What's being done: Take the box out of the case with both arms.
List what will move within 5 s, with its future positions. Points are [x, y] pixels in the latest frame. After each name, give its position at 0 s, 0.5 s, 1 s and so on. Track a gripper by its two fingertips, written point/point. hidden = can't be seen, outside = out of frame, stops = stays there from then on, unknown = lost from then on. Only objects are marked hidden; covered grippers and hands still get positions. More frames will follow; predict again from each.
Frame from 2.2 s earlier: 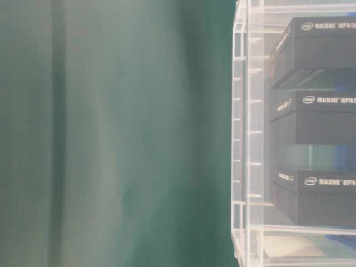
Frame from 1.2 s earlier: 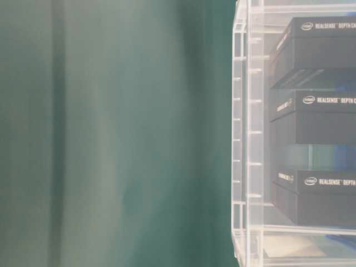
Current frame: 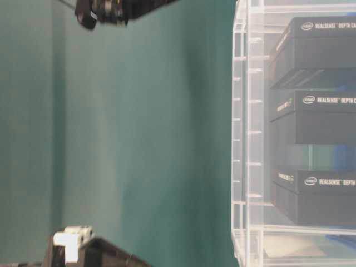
left gripper: [154, 266]/[154, 266] [155, 206]/[158, 258] [166, 167]/[169, 217] [177, 158]/[180, 208] [181, 157]/[183, 207] [183, 155]/[185, 205] [183, 155]/[186, 204] [183, 155]/[186, 204] [184, 155]/[186, 204] [184, 155]/[186, 204] [205, 157]/[207, 207]
right gripper: [188, 0]/[192, 0] [190, 57]/[194, 13] [189, 75]/[194, 30] [191, 79]/[196, 34] [192, 86]/[197, 41] [192, 86]/[197, 41] [192, 86]/[197, 41] [192, 86]/[197, 41] [192, 86]/[197, 41] [192, 86]/[197, 41] [210, 86]/[215, 40]

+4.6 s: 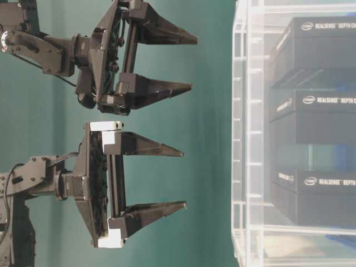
black RealSense camera box: [319, 52] [319, 52] [319, 52] [319, 52] [319, 53] [319, 57] [319, 57] [319, 54] [318, 52] [311, 50] [295, 49]
black RealSense camera box: [321, 195] [321, 195] [321, 195] [321, 195] [321, 194] [321, 193] [321, 193] [321, 195] [321, 196] [314, 203] [297, 207]
left gripper: [184, 155]/[186, 204] [210, 158]/[213, 208] [236, 161]/[239, 211] [262, 164]/[265, 215] [281, 166]/[285, 217] [287, 162]/[292, 213] [290, 162]/[295, 211] [291, 165]/[295, 211] [292, 167]/[294, 212] [284, 174]/[286, 219] [265, 177]/[266, 223]
right gripper: [192, 86]/[197, 41] [214, 86]/[219, 40] [236, 86]/[241, 38] [257, 86]/[262, 37] [273, 89]/[279, 40] [282, 89]/[289, 42] [285, 87]/[293, 42] [286, 84]/[293, 41] [286, 80]/[293, 39] [277, 76]/[283, 35] [261, 75]/[265, 34]

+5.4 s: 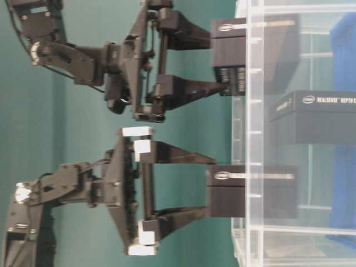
black RealSense camera box: [255, 55] [196, 61] [174, 65] [162, 66] [161, 66] [161, 66] [161, 66] [160, 65] [155, 58] [146, 47] [127, 19]
black RealSense camera box: [251, 191] [182, 188] [149, 194] [135, 196] [135, 196] [135, 196] [135, 196] [134, 196] [127, 200] [115, 209] [91, 239]
left gripper: [216, 162]/[218, 207] [157, 161]/[160, 208] [127, 167]/[130, 214] [115, 170]/[118, 217] [115, 170]/[118, 217] [115, 170]/[118, 217] [115, 170]/[118, 217] [113, 169]/[117, 218] [106, 170]/[109, 224] [94, 172]/[97, 236] [66, 186]/[70, 263]
right gripper: [227, 86]/[230, 45] [178, 91]/[181, 52] [150, 91]/[153, 52] [136, 91]/[140, 51] [135, 91]/[139, 51] [135, 91]/[139, 51] [134, 91]/[138, 51] [133, 91]/[137, 52] [128, 87]/[132, 44] [118, 78]/[122, 30] [94, 51]/[98, 0]

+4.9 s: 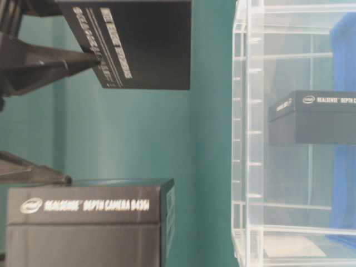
black RealSense camera box: [131, 24] [114, 0] [112, 0] [110, 0] [115, 0] [120, 0] [159, 0] [242, 0] [325, 0] [355, 0] [355, 0]
black RealSense camera box: [95, 231] [78, 266] [77, 266] [75, 266] [89, 266] [107, 266] [117, 266] hidden hidden hidden hidden
left gripper: [71, 180]/[75, 261] [49, 205]/[52, 266] [47, 209]/[50, 266] [45, 213]/[49, 266] [58, 218]/[61, 266] [75, 224]/[76, 266] [126, 232]/[126, 266] [223, 243]/[223, 266] [320, 253]/[320, 266] [355, 248]/[355, 266] [355, 235]/[355, 266]
right gripper: [100, 58]/[105, 0] [72, 29]/[77, 0] [69, 21]/[73, 0] [65, 14]/[70, 0] [70, 13]/[74, 0] [76, 14]/[80, 0] [122, 12]/[125, 0] [221, 8]/[222, 0] [319, 4]/[320, 0] [355, 3]/[355, 0] [355, 2]/[355, 0]

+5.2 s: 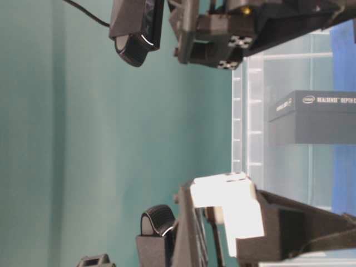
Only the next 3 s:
left gripper: [355, 229]/[355, 266] [285, 212]/[288, 266] [174, 194]/[181, 266] [169, 196]/[176, 266] [165, 197]/[172, 266] outside outside
right gripper: [355, 2]/[355, 0] [288, 12]/[290, 0] [181, 19]/[186, 0] [174, 22]/[179, 0] [167, 24]/[172, 0] outside outside

